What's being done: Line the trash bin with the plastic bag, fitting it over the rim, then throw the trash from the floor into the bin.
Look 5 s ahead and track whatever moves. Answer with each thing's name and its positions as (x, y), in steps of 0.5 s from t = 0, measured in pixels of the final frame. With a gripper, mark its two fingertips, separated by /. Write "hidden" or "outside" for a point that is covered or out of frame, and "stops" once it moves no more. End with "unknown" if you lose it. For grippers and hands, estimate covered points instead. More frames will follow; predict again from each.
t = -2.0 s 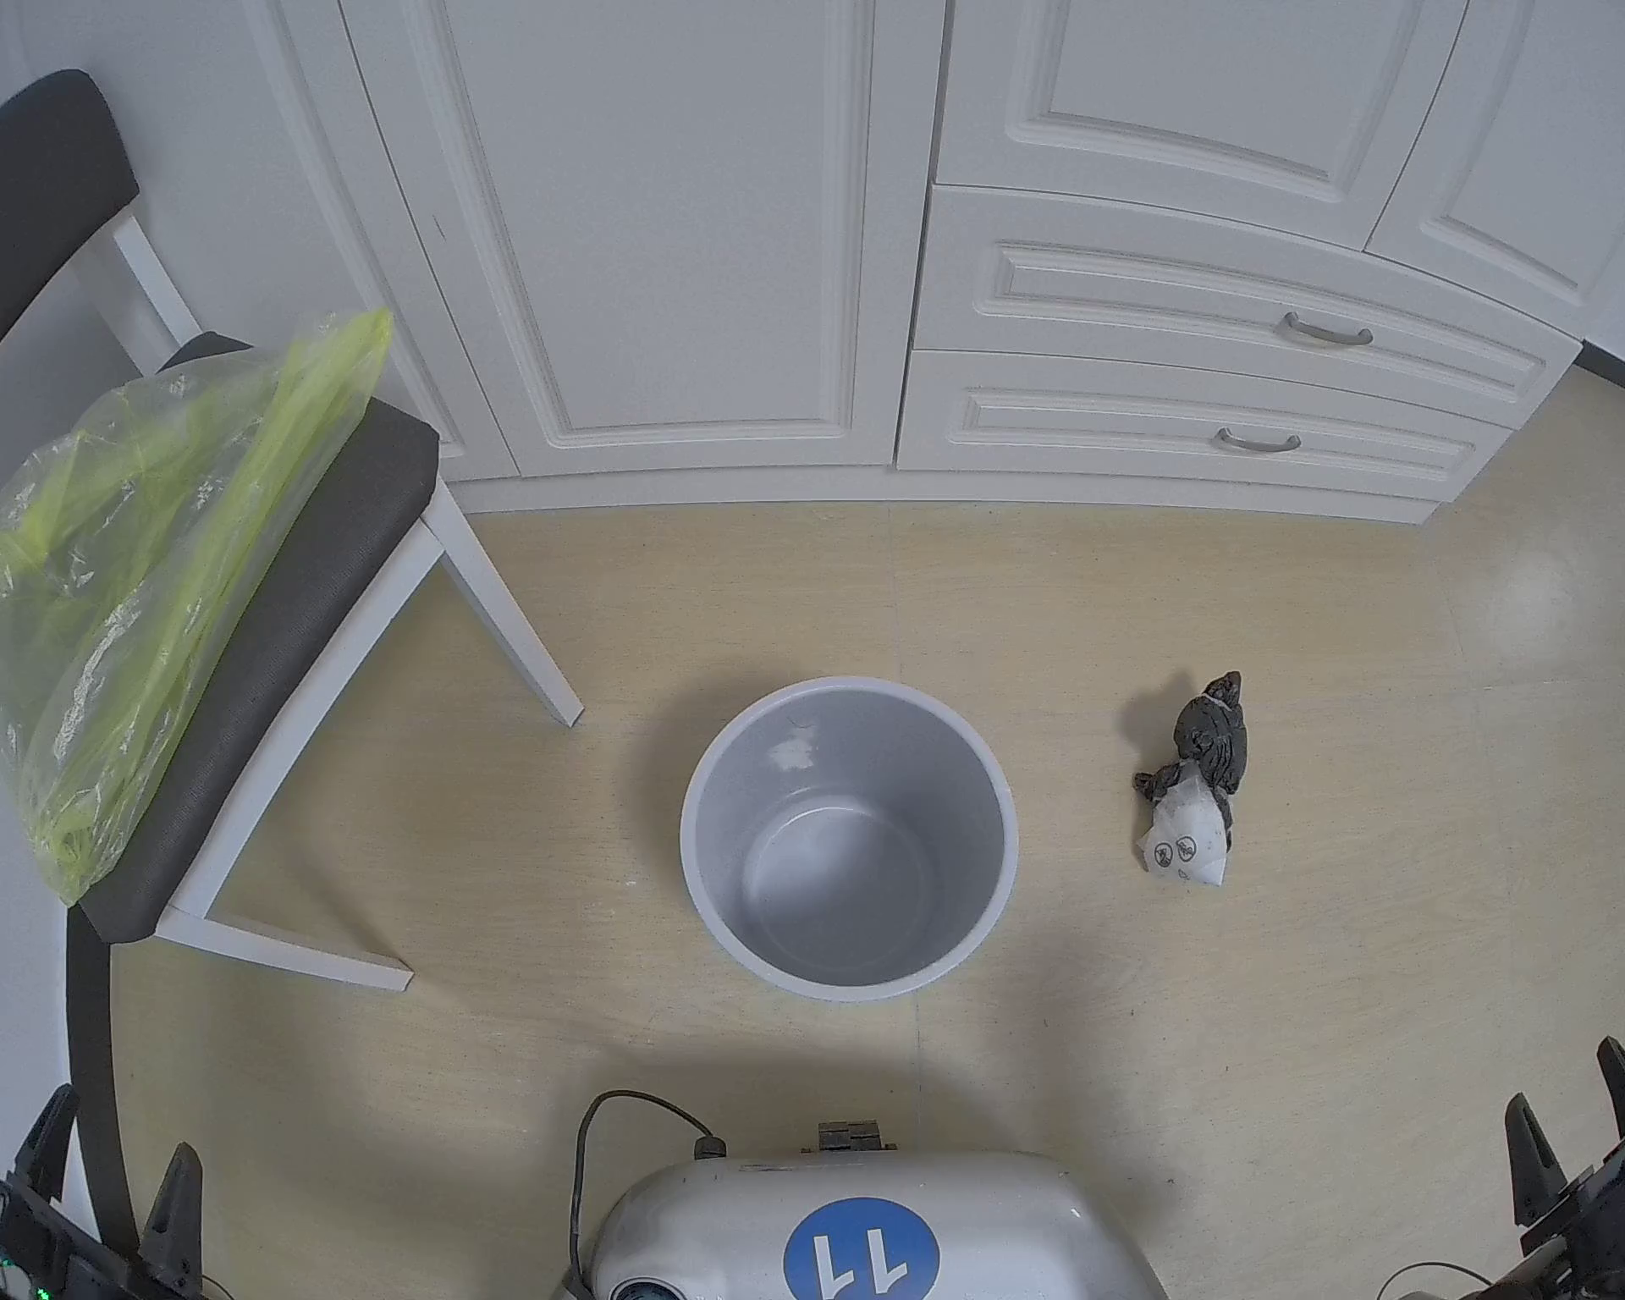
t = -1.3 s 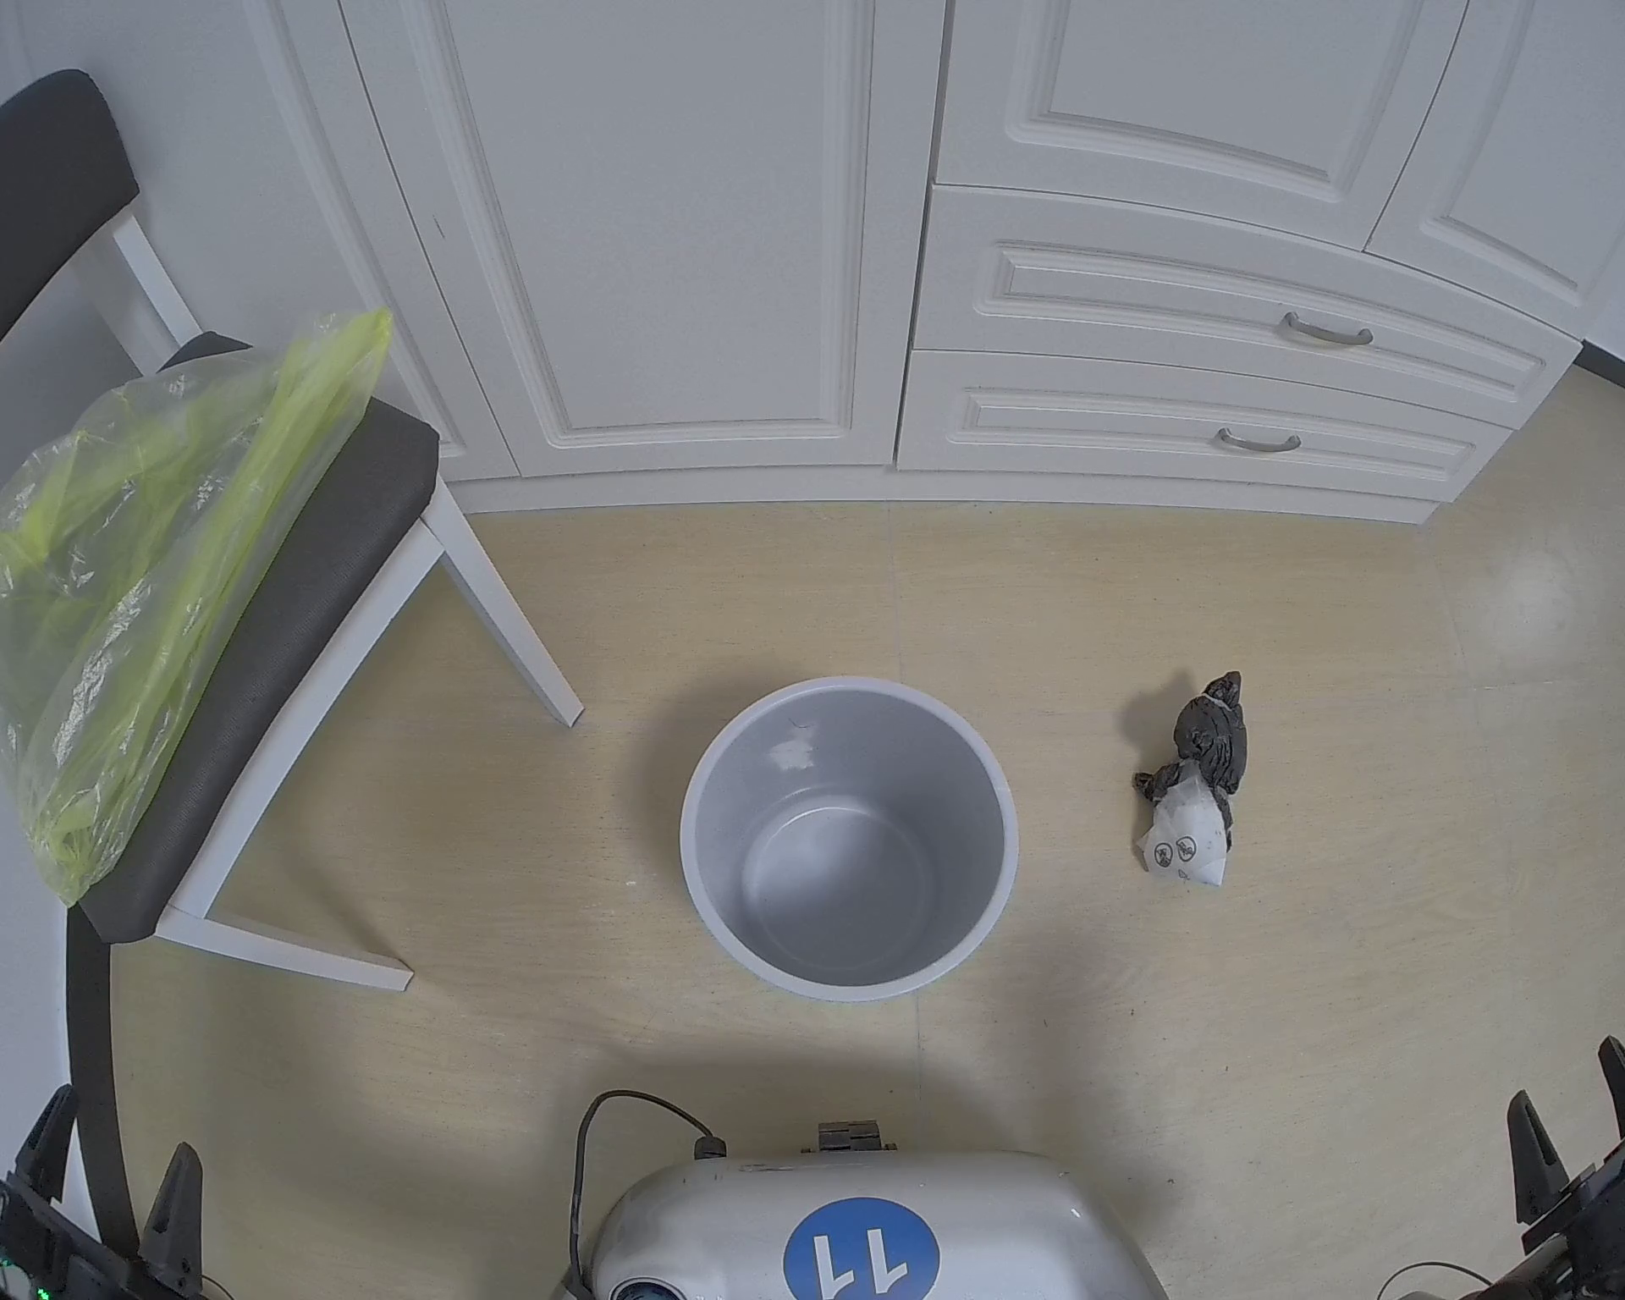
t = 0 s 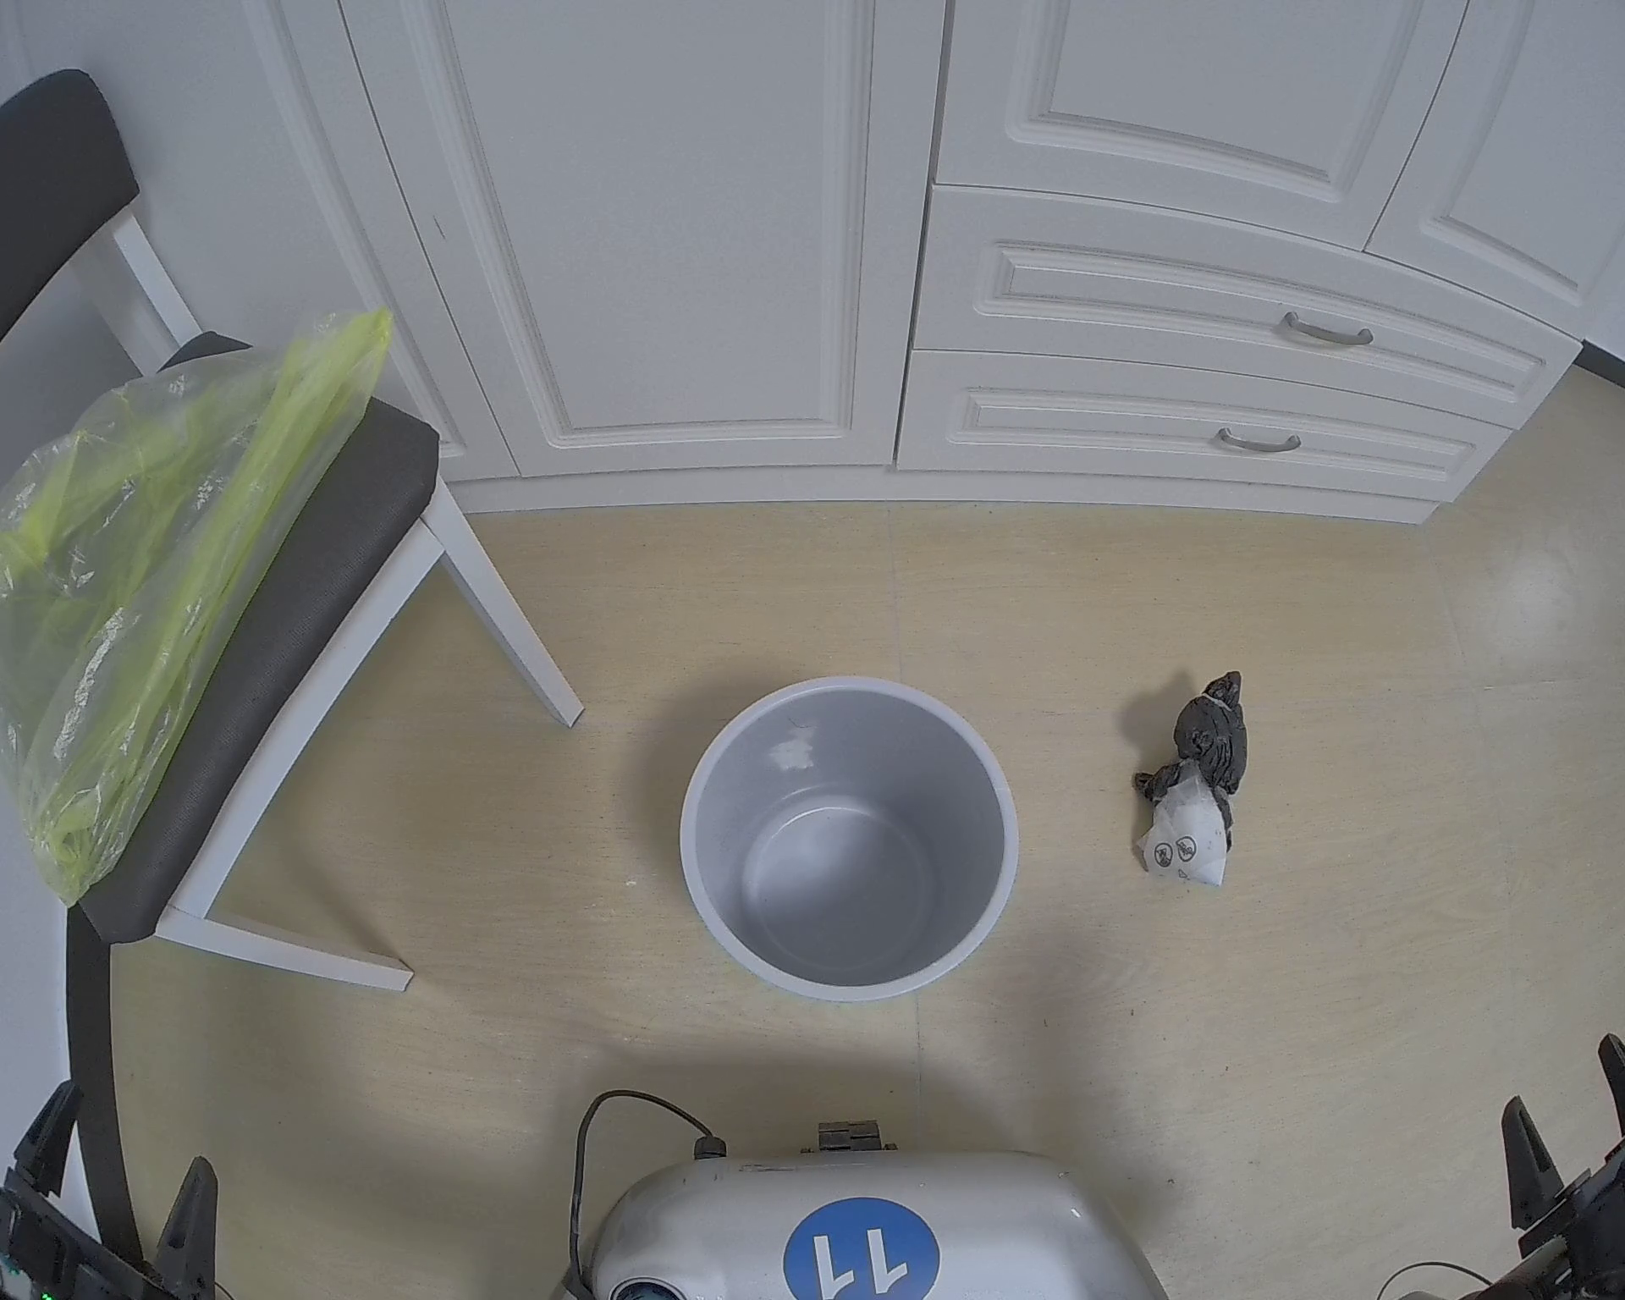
robot's left gripper: (79, 1092)/(203, 1164) outside/(92, 1090) outside/(29, 990) outside/(91, 936) outside/(118, 875) outside/(111, 826) outside/(27, 826) outside/(8, 810) outside/(24, 806) outside/(38, 796) outside/(14, 790)
robot's right gripper: (1511, 1107)/(1601, 1048) (1514, 1103)/(1600, 1050) (1514, 1103)/(1604, 1046) outside (1601, 694)/outside (1560, 698)/outside (1546, 710)/(1615, 715) (1514, 750)/(1584, 741) (1511, 755)/(1581, 745) stops

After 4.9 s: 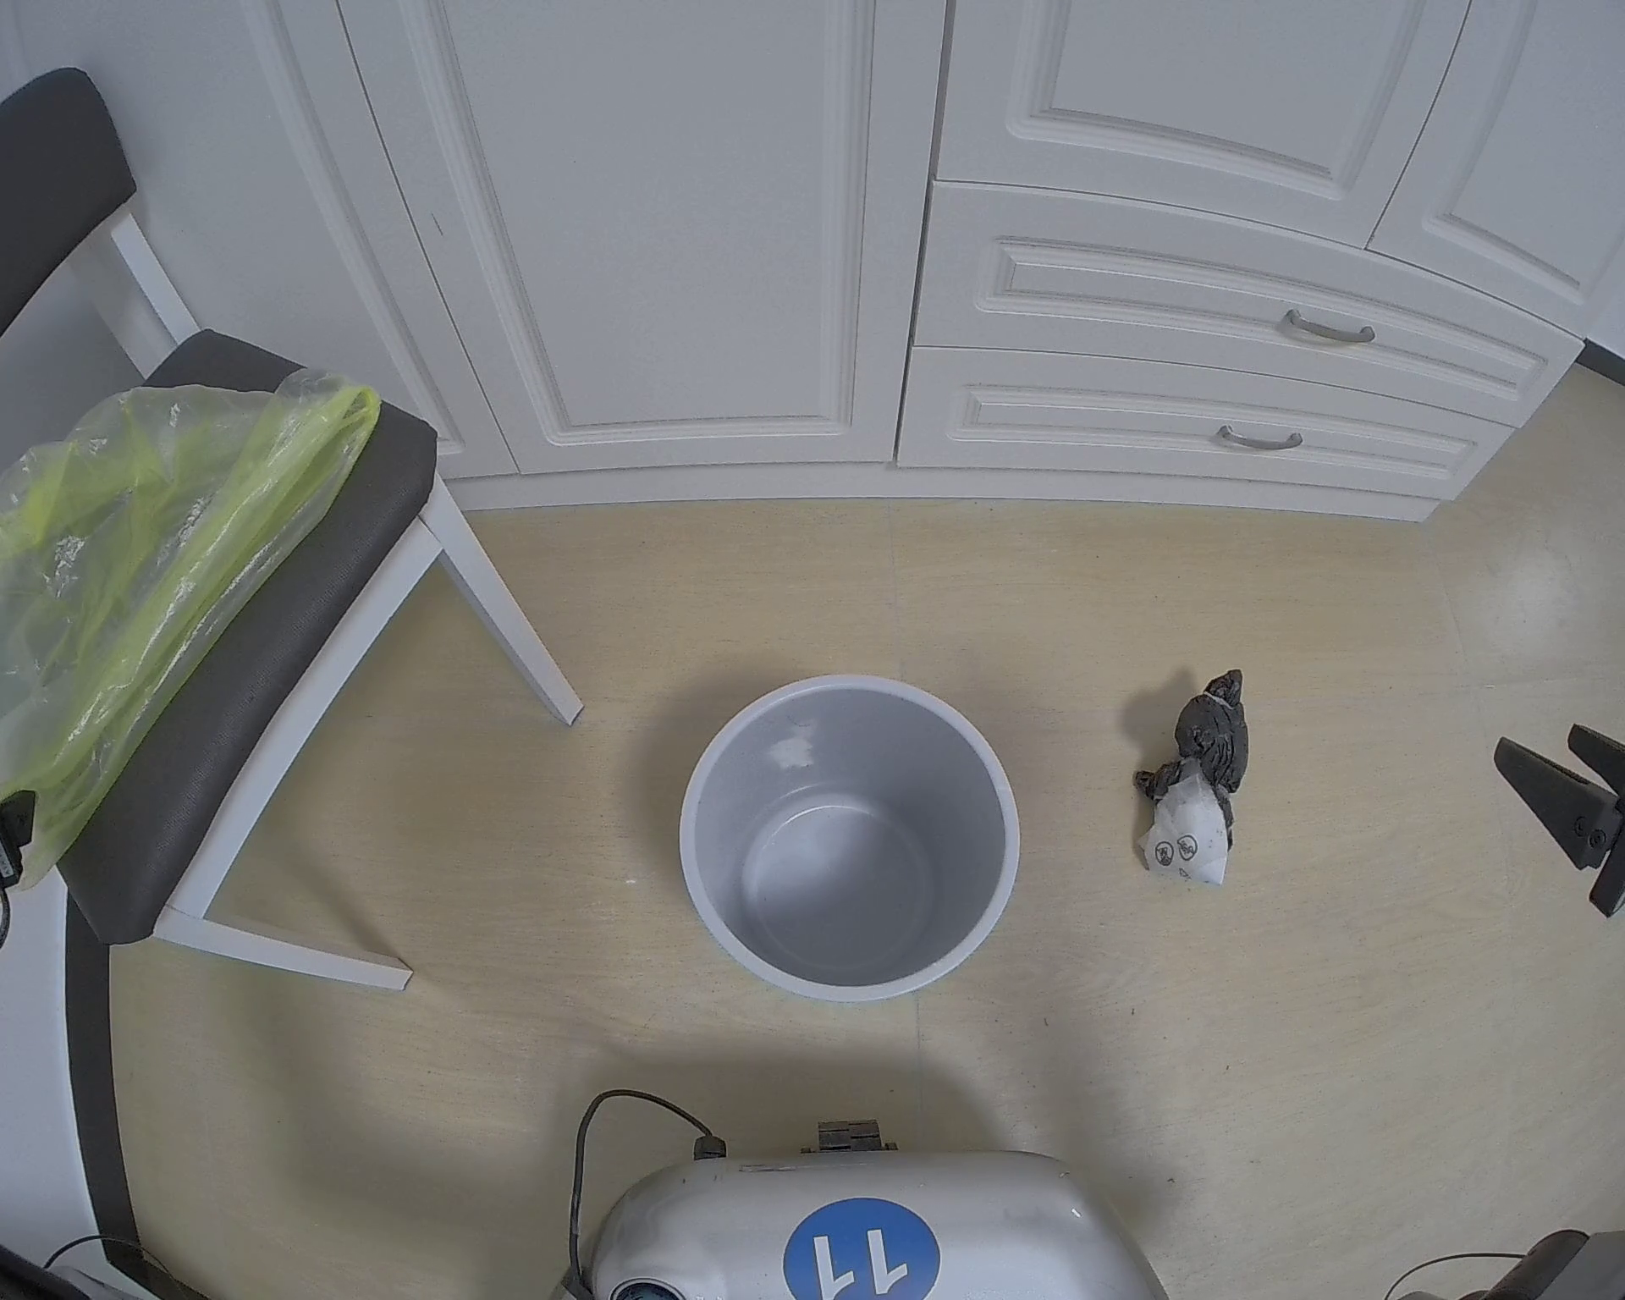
yellow plastic bag: (142, 579) (137, 587) (137, 584) (143, 582) (149, 579) (218, 554) (284, 501) (424, 585) (569, 794) (540, 868) (483, 893)
robot's left gripper: outside/(23, 791) outside/(9, 796) outside/(6, 777) outside/(2, 789) outside (77, 689)/(81, 687) (119, 469)/(121, 463) (108, 517)/(104, 513) (84, 705)/(76, 708) (84, 701)/(74, 704) (84, 687)/(75, 690)
robot's right gripper: (1502, 755)/(1572, 741) (1497, 762)/(1567, 747) (1487, 768)/(1559, 753) (1483, 768)/(1555, 754) (1487, 766)/(1559, 751) (1505, 741)/(1571, 722) (1409, 599)/(1475, 614) (1187, 626)/(1283, 656) (1126, 662)/(1225, 687) (1019, 836)/(1142, 821) (957, 907)/(1088, 881)

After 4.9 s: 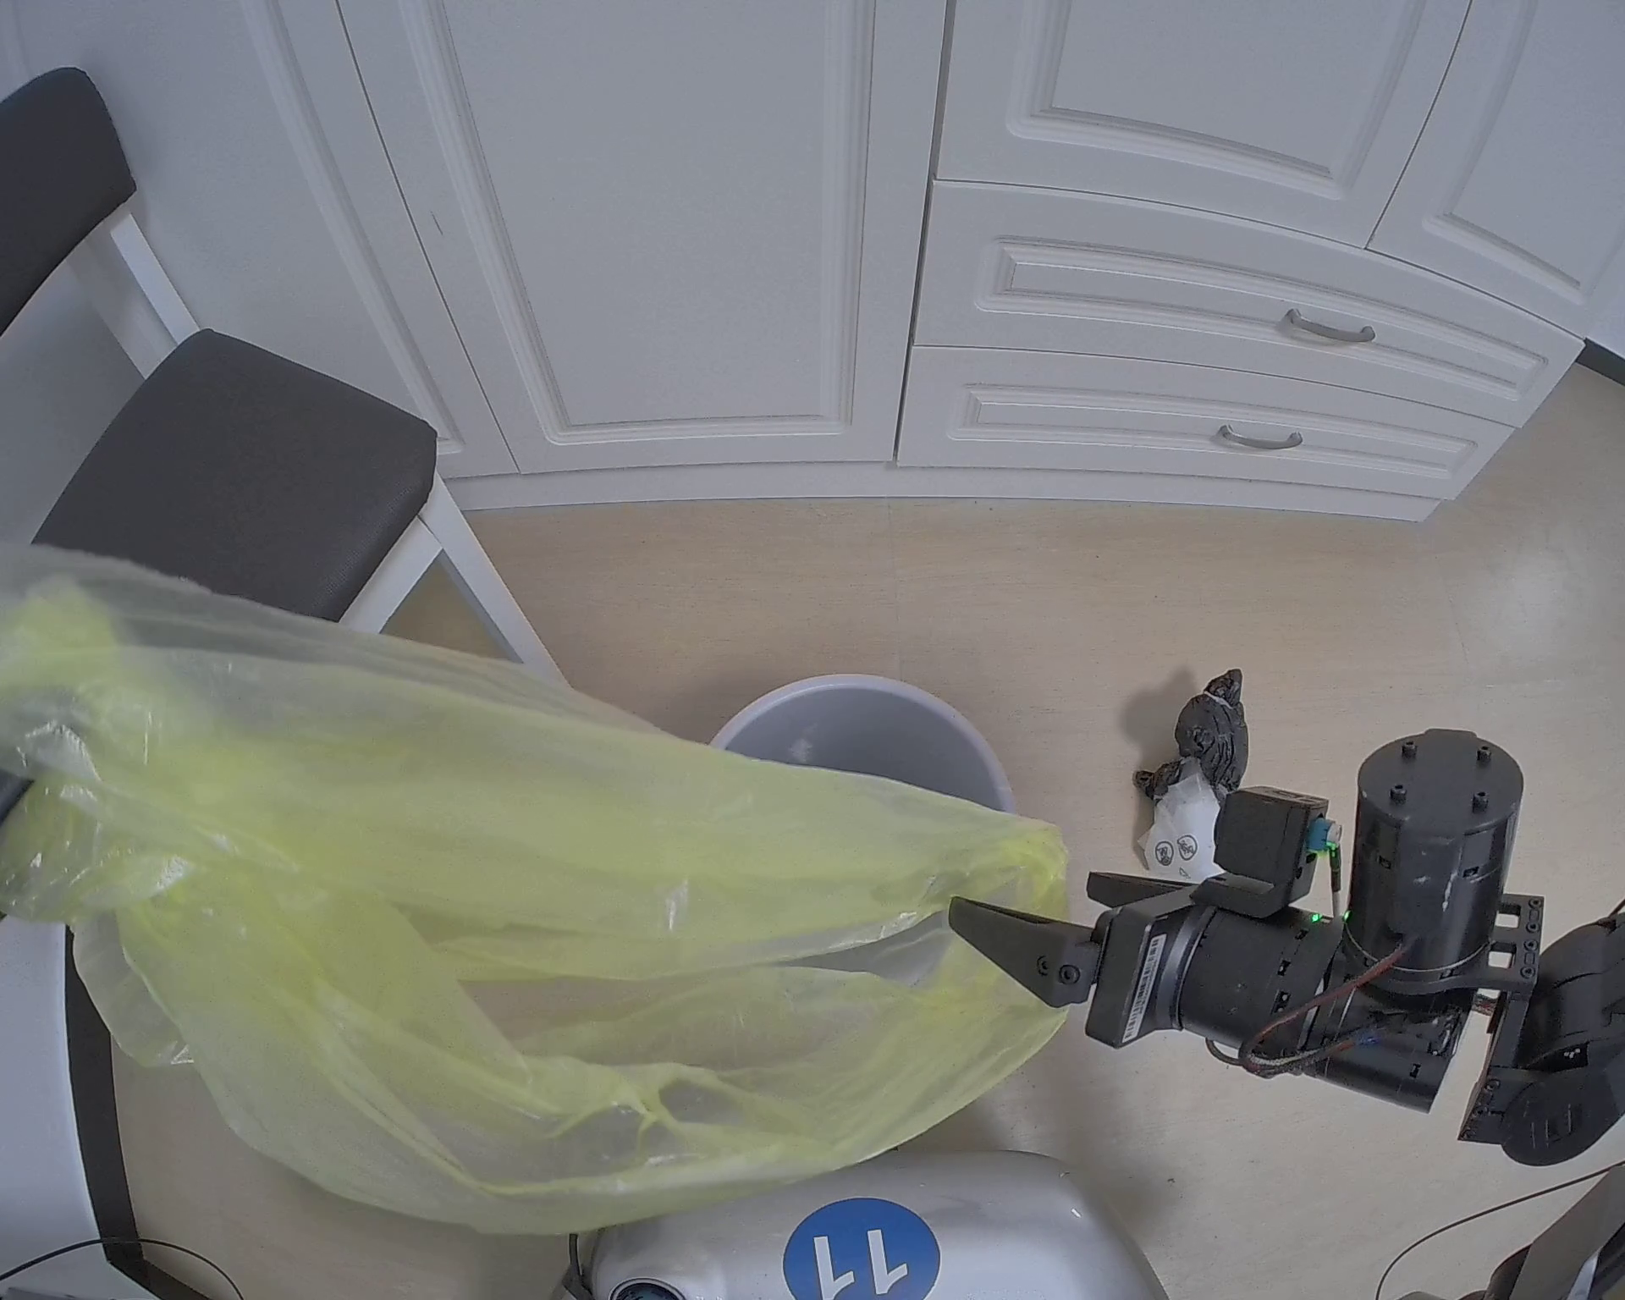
yellow plastic bag: (482, 896) (487, 877) (493, 858) (487, 856) (495, 866) (508, 873) (524, 884) (599, 869) (712, 821) (774, 821) (803, 860)
robot's left gripper: (82, 682)/(73, 685) (90, 691)/(80, 694) (57, 645)/(46, 648) (70, 663)/(59, 665) (84, 675)/(74, 678) (90, 698)/(79, 702) (94, 705)/(84, 708) (222, 753)/(216, 756) (379, 827)/(383, 827) (435, 821)/(443, 822) (456, 852)/(464, 854)
robot's right gripper: (960, 919)/(1092, 891) (913, 926)/(1038, 888) (900, 904)/(1021, 871) (894, 888)/(1018, 858) (886, 899)/(1012, 862) (896, 889)/(1022, 849) (954, 861)/(994, 850) (1032, 773)/(1039, 772) (1133, 698)/(1140, 698) (1135, 717)/(1143, 717) (1181, 815)/(1189, 812)

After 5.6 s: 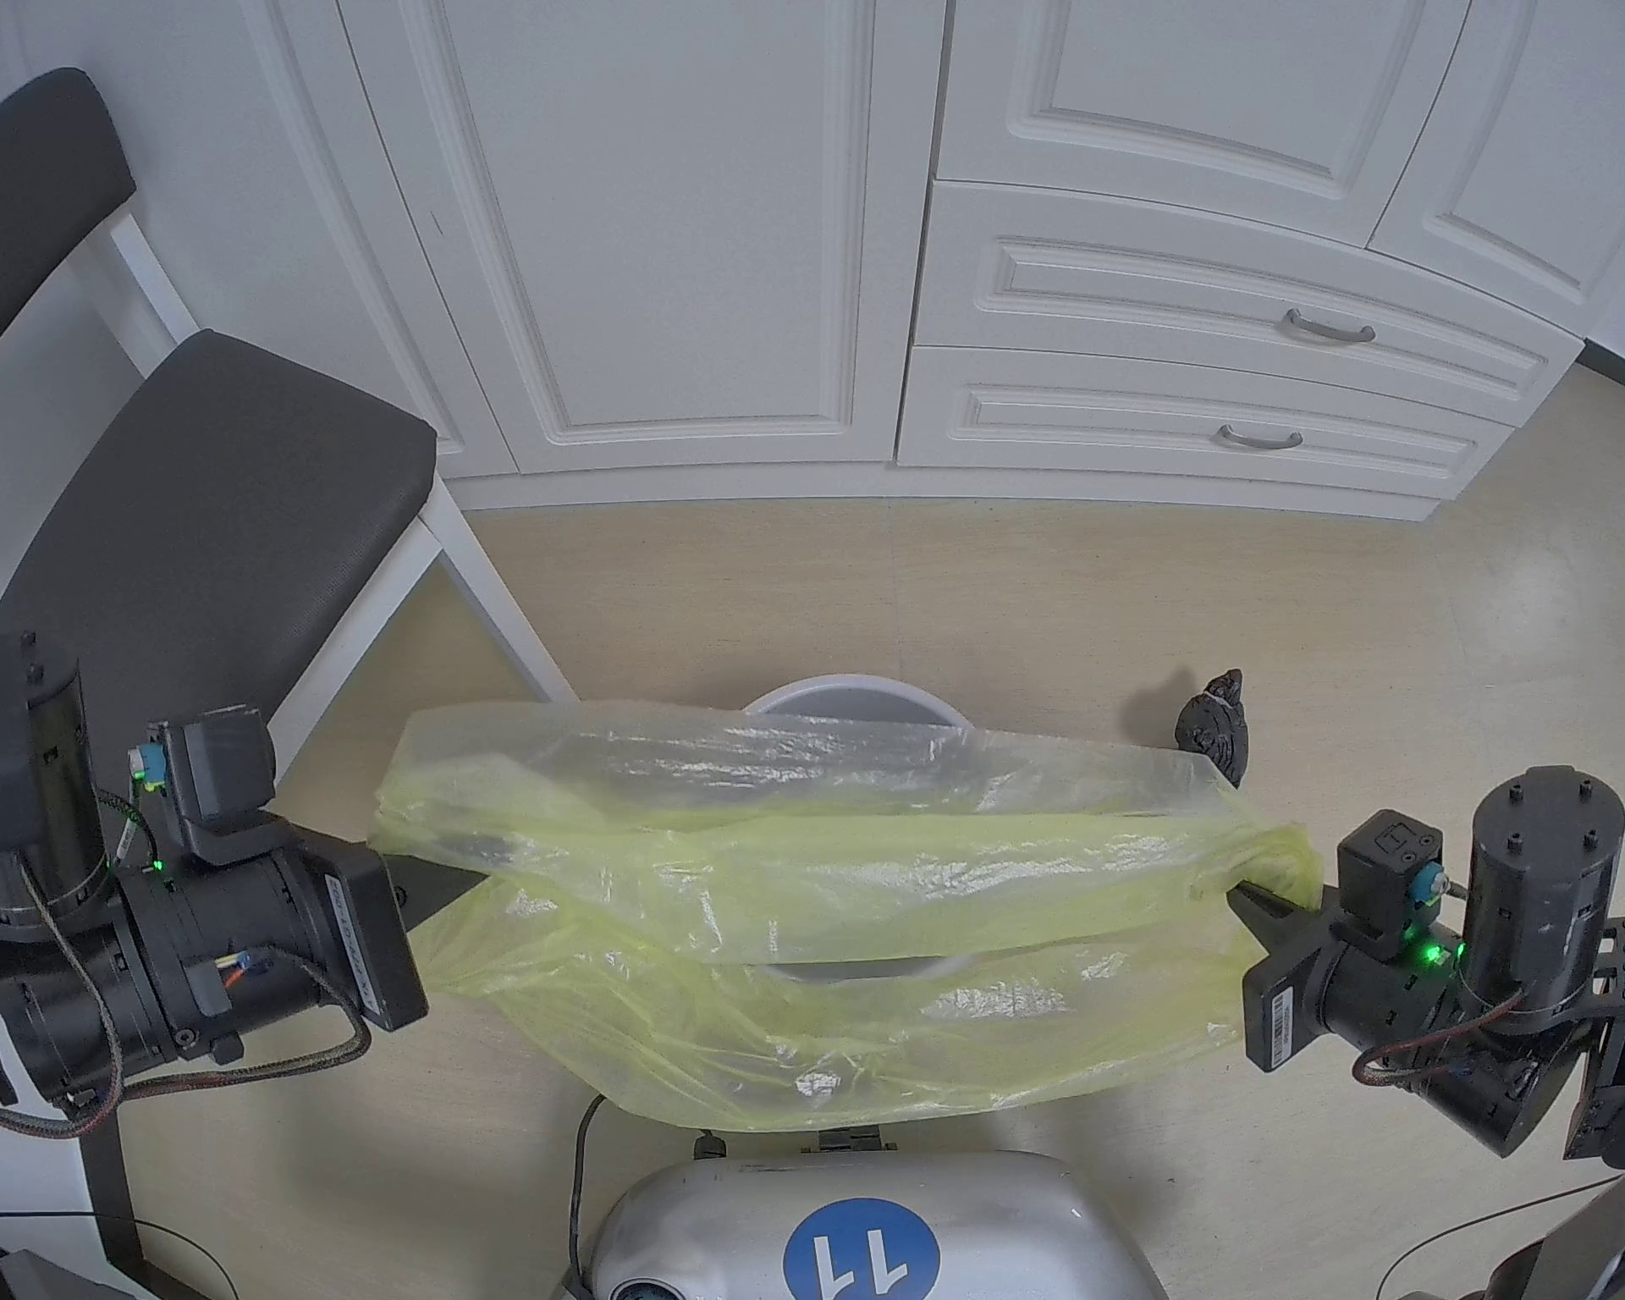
yellow plastic bag: (838, 906) (846, 902) (851, 896) (858, 901) (868, 909) (874, 924) (875, 937) (905, 916) (926, 853) (925, 848) (917, 899)
robot's left gripper: (498, 843)/(506, 844) (500, 842)/(508, 844) (502, 834)/(509, 836) (494, 838)/(502, 840) (496, 863)/(503, 866) (485, 876)/(493, 879) (493, 888)/(501, 892) (608, 841)/(616, 846) (783, 820)/(792, 825) (867, 827)/(876, 829) (876, 913)/(885, 916)
robot's right gripper: (1235, 892)/(1243, 886) (1274, 869)/(1281, 864) (1274, 867)/(1281, 863) (1307, 857)/(1313, 852) (1325, 862)/(1332, 856) (1336, 893)/(1343, 887) (1330, 870)/(1336, 864) (1291, 848)/(1297, 841) (1201, 783)/(1209, 777) (1055, 881)/(1062, 873) (1035, 915)/(1043, 908)

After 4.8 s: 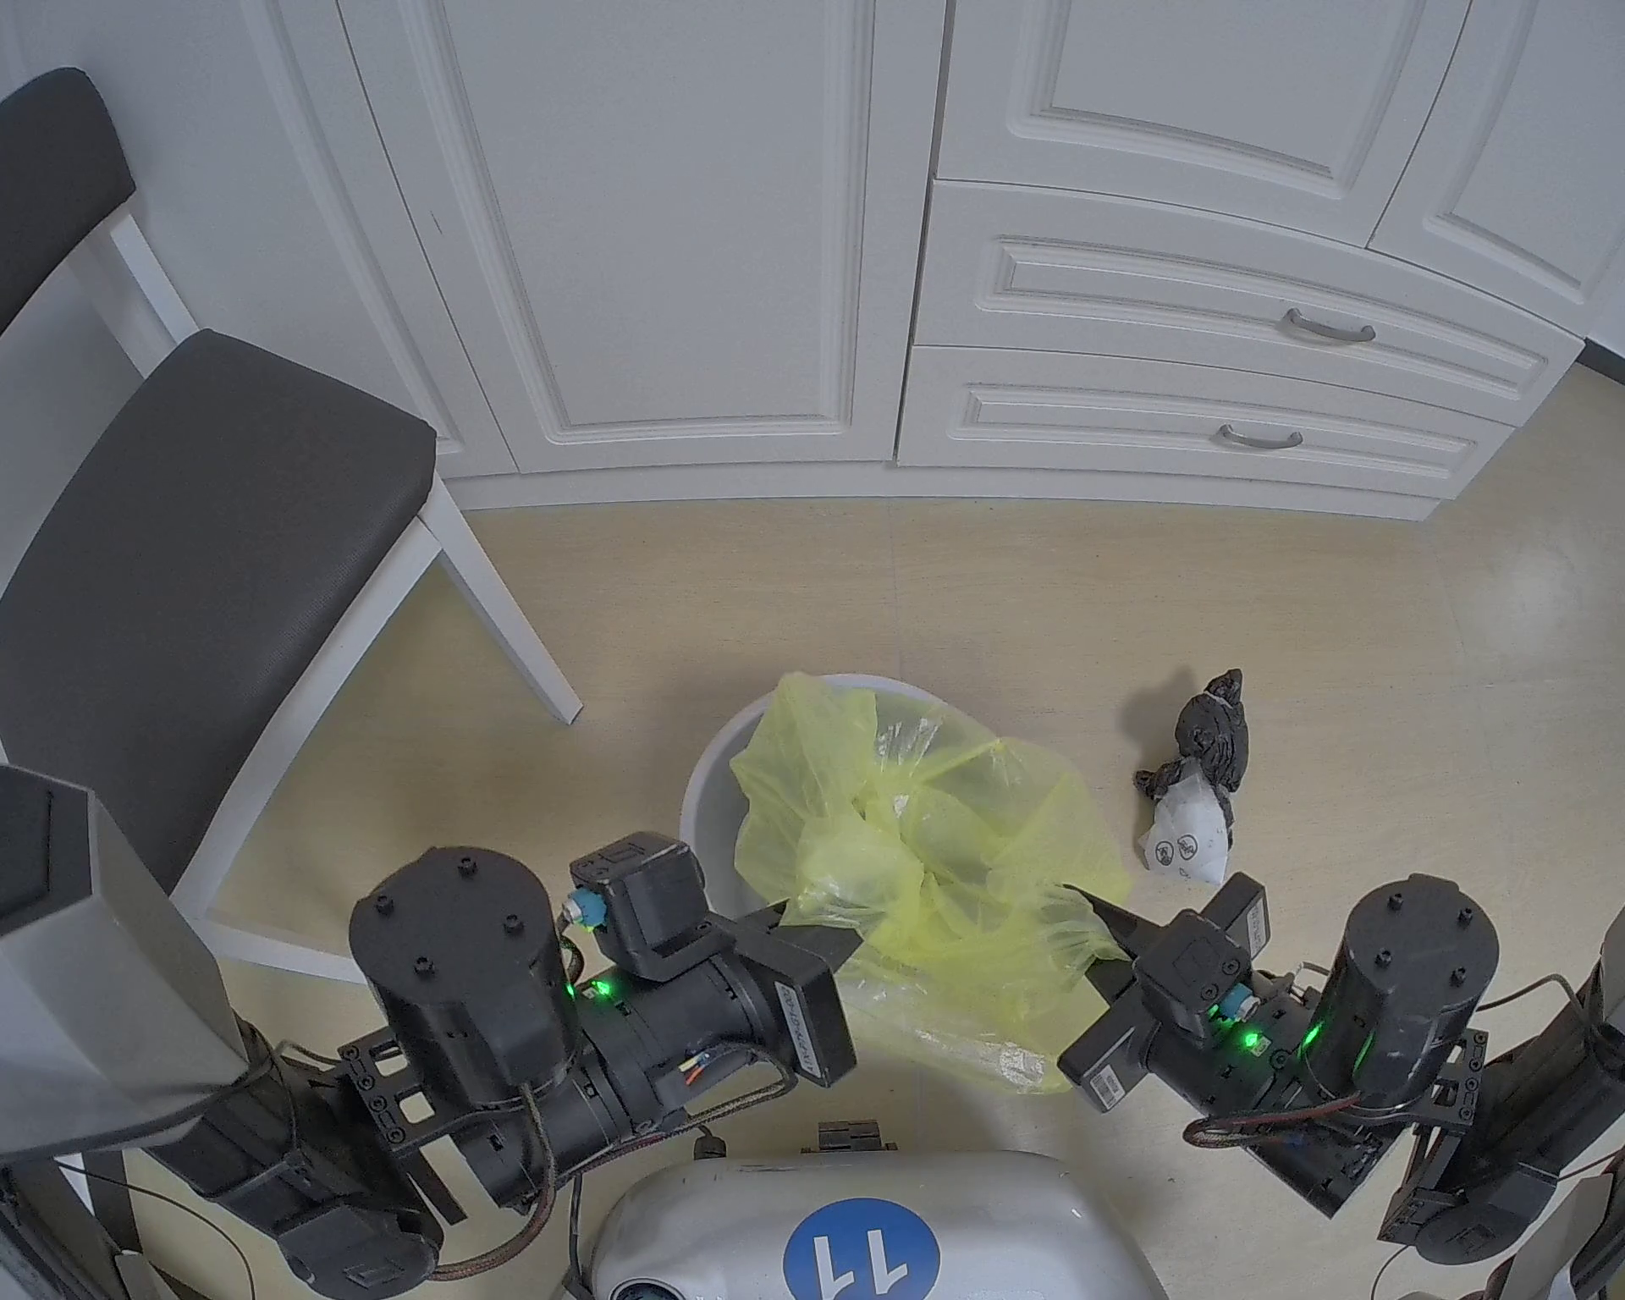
yellow plastic bag: (927, 876) (901, 894) (890, 868) (887, 838) (882, 829) (880, 839) (880, 866) (878, 895) (875, 902) stops
robot's left gripper: (881, 885)/(889, 888) (848, 902)/(856, 904) (770, 788)/(777, 786) (724, 753)/(730, 750) (660, 760)/(665, 757) (648, 780)/(654, 778) (660, 845)/(667, 845) (660, 861)/(667, 863) (659, 889)/(666, 890) (683, 880)/(689, 882) (672, 837)/(679, 839)
robot's right gripper: (1048, 911)/(1056, 903) (1012, 907)/(1020, 901) (1011, 766)/(1018, 764) (1017, 733)/(1023, 733) (1078, 694)/(1084, 695) (1139, 738)/(1145, 737) (1130, 825)/(1136, 822) (1147, 871)/(1152, 867) (1145, 898)/(1150, 893) (1096, 917)/(1101, 913) (1090, 952)/(1122, 922)

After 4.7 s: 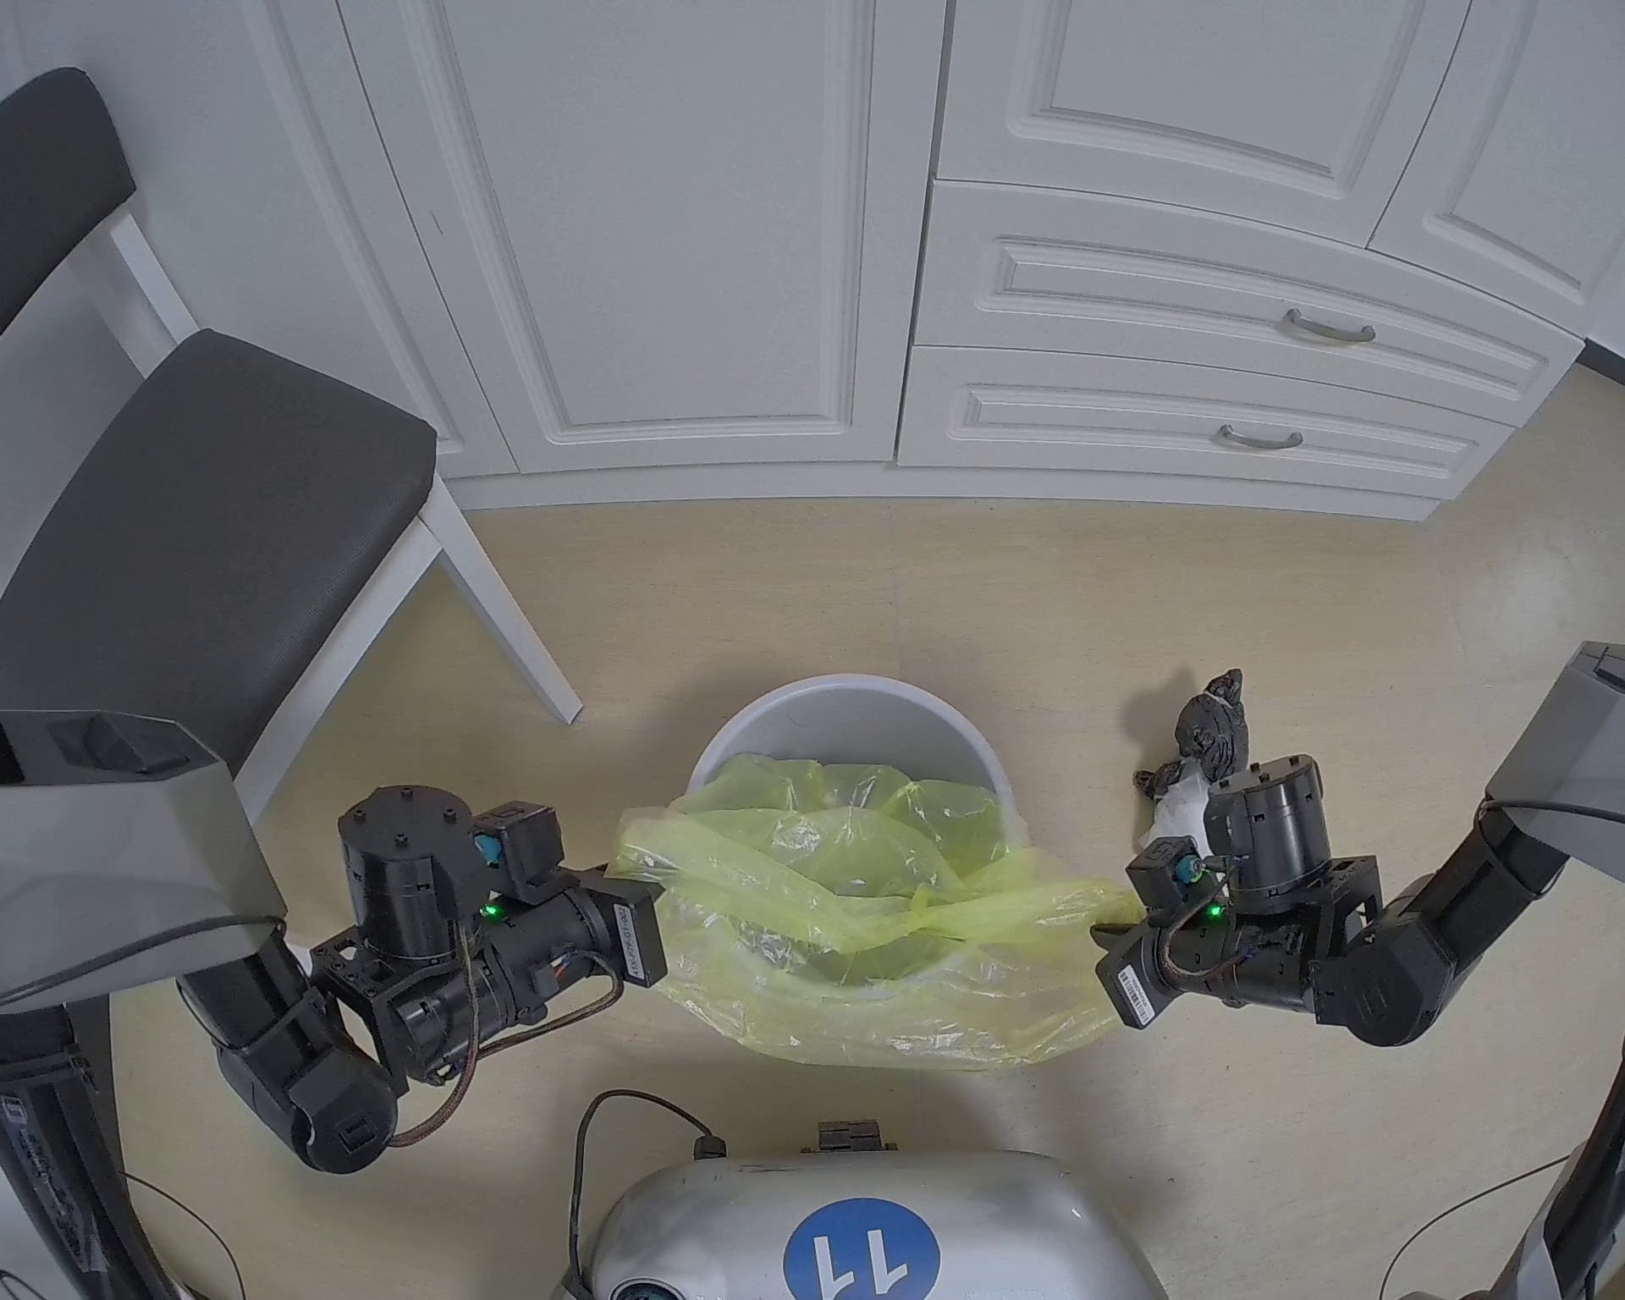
yellow plastic bag: (871, 912) (868, 909) (871, 909) (889, 917) (878, 909) (884, 896) (882, 900) (880, 904) (875, 906) (856, 905) (820, 900)
robot's left gripper: (670, 859)/(677, 861) (675, 834)/(682, 836) (673, 826)/(680, 827) (653, 837)/(660, 838) (616, 826)/(622, 827) (604, 821)/(610, 821) (598, 819)/(604, 819) (613, 829)/(619, 829) (634, 833)/(640, 833) (649, 824)/(656, 824) (621, 826)/(627, 827)
robot's right gripper: (1099, 938)/(1103, 933) (1066, 969)/(1154, 877) (1042, 988)/(1117, 863) (1103, 988)/(1133, 863) (1113, 988)/(1145, 883) (1141, 968)/(1167, 865) (1164, 955)/(1186, 851) (1181, 919)/(1199, 812) (1214, 863)/(1232, 758) (1005, 887)/(1100, 785) (816, 923)/(958, 824)

